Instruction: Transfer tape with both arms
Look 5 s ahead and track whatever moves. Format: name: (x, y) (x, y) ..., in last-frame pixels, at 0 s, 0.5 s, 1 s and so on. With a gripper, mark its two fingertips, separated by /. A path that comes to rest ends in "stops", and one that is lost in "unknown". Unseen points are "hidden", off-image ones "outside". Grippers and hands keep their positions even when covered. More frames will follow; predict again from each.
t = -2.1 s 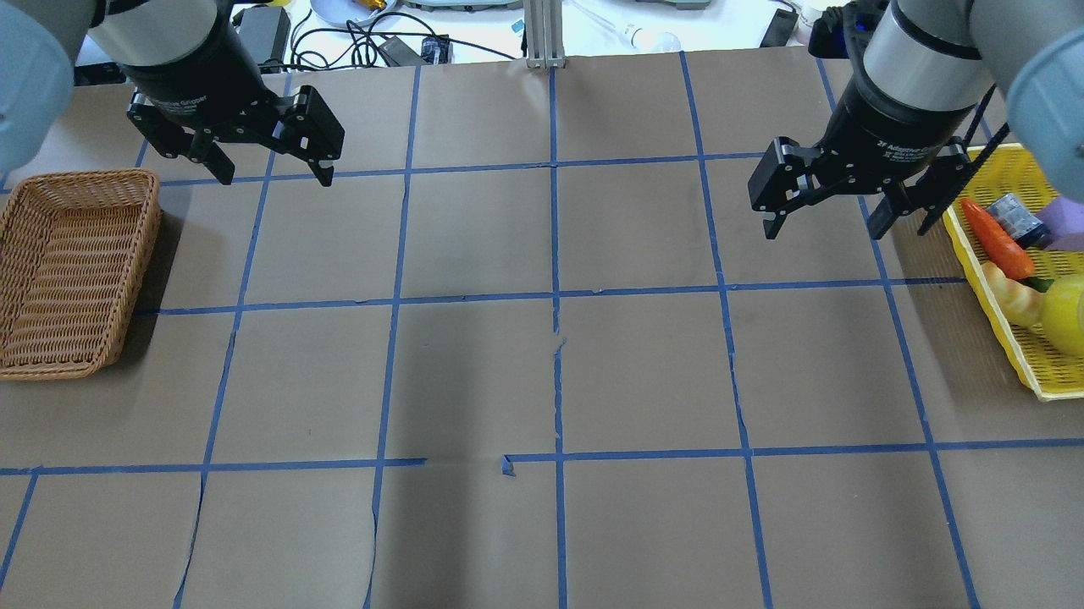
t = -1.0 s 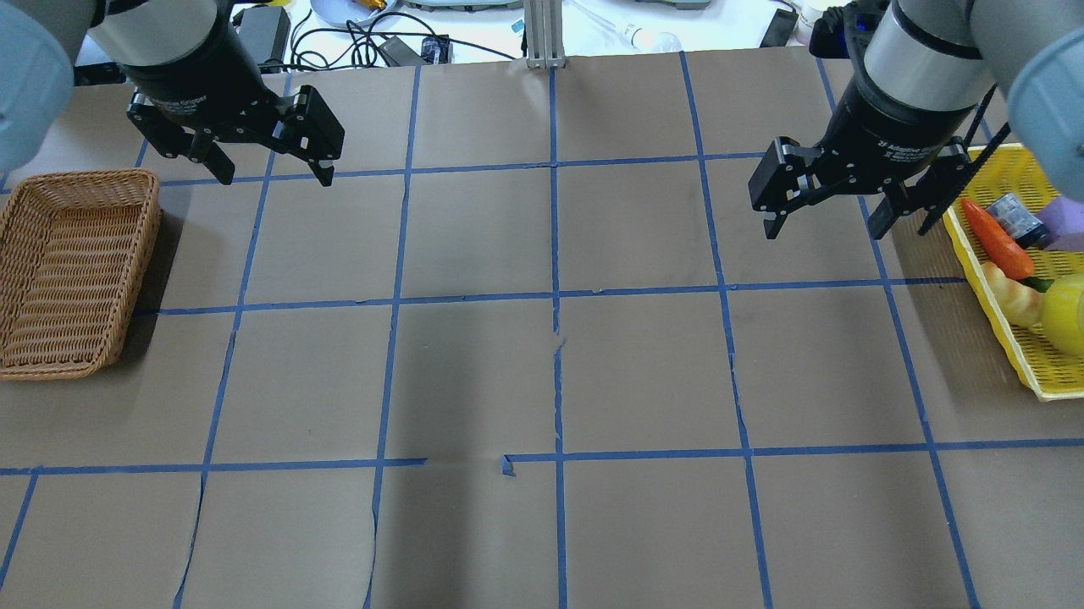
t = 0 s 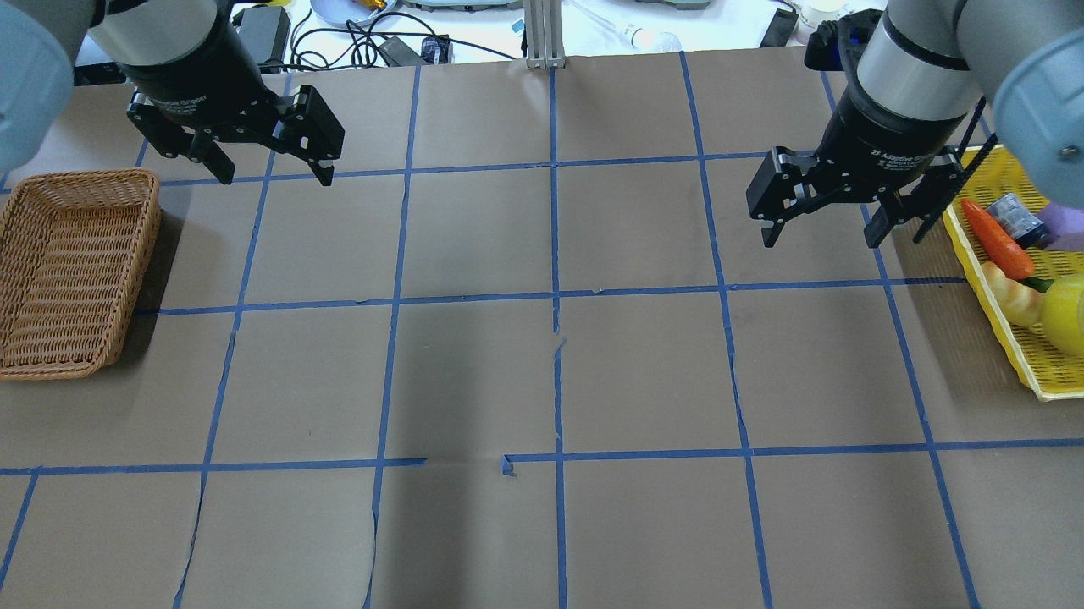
yellow tape roll: (1081, 316) (1081, 316) (1081, 316) (1081, 316) (1081, 316) (1079, 319) (1079, 321) (1075, 297) (1069, 261) (920, 236) (696, 238)
robot's right gripper: (770, 239)/(865, 240) (770, 237)/(866, 238) (784, 223)/(879, 222) (947, 187)/(1040, 182) outside (1070, 294)/outside (1053, 308)/outside (1079, 307)/outside (1075, 254)/outside (880, 221)/(898, 223) (653, 219)/(667, 226)

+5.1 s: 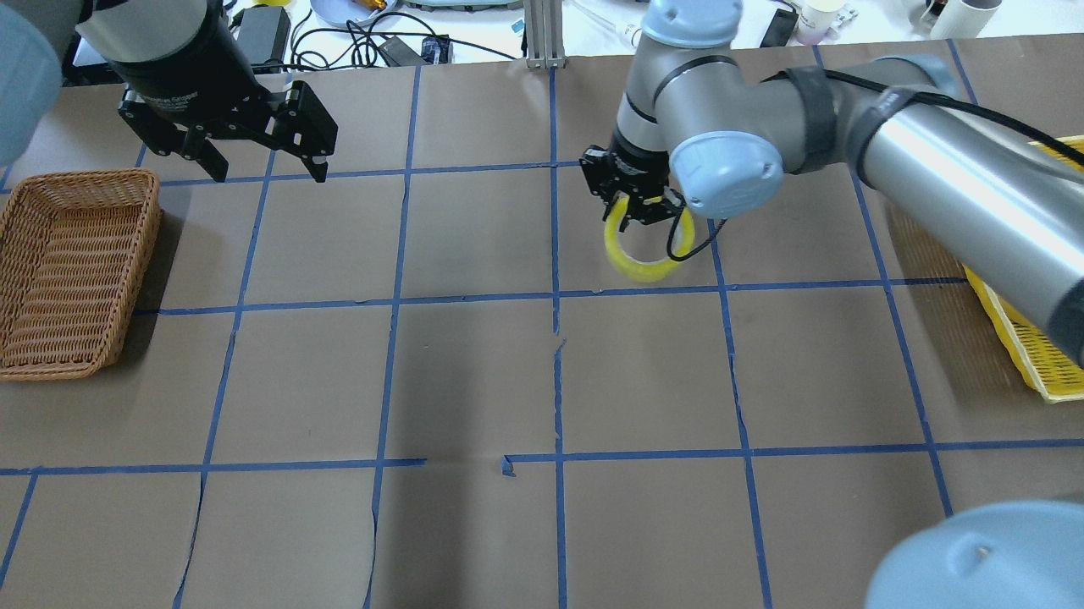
yellow tape roll: (649, 239) (566, 265) (556, 279) (554, 292) (554, 293) (554, 293) (554, 293) (554, 293) (554, 293) (557, 291) (531, 267)
robot's left gripper: (229, 175)/(320, 174) (228, 175)/(320, 174) (228, 175)/(319, 174) (228, 175)/(319, 174) (234, 177)/(324, 176) (289, 162)/(373, 158) (424, 199)/(492, 192) (480, 245)/(541, 241) (494, 278)/(553, 276) (509, 296)/(549, 295) (505, 276)/(519, 275)
robot's right gripper: (616, 217)/(630, 225) (530, 237)/(541, 247) (526, 258)/(535, 268) (526, 257)/(547, 279) (589, 185)/(638, 225) (720, 174)/(799, 190) (765, 187)/(854, 194) (767, 197)/(857, 203) (765, 200)/(856, 204) (767, 203)/(860, 205) (771, 219)/(866, 220)

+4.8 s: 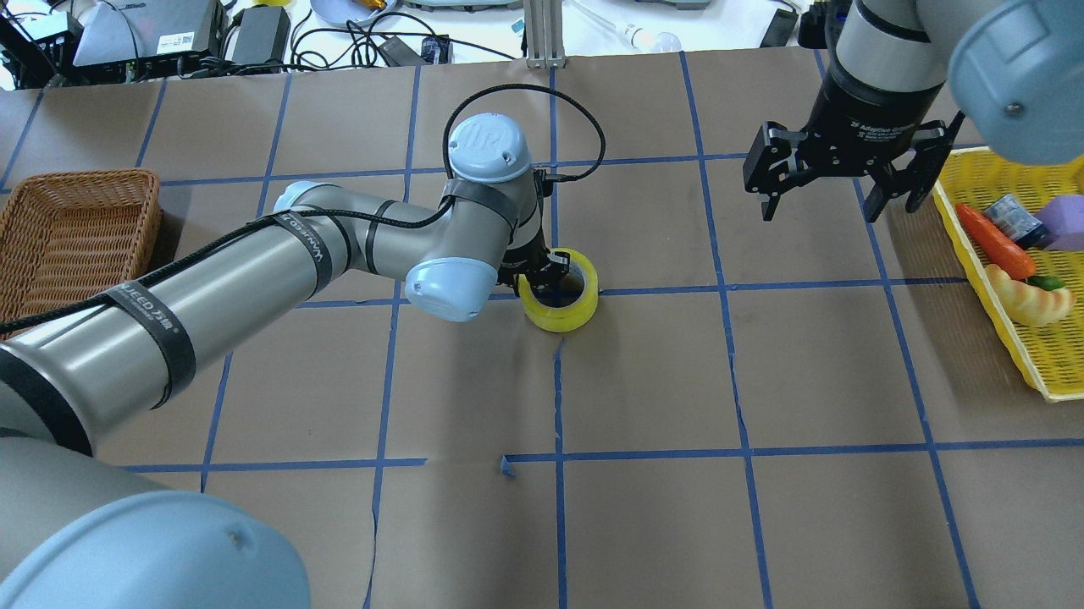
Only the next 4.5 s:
yellow tape roll: (559, 289) (459, 226) (282, 167) (191, 203) (100, 239) (67, 257) (75, 261) stops
robot's left gripper: (519, 291)/(534, 291) (432, 231)/(446, 230) (237, 164)/(252, 165) (55, 191)/(69, 194) (20, 234)/(31, 238) (44, 248)/(56, 252) (45, 192)/(84, 203) (111, 133)/(174, 145) (227, 132)/(306, 141) (215, 171)/(306, 170)

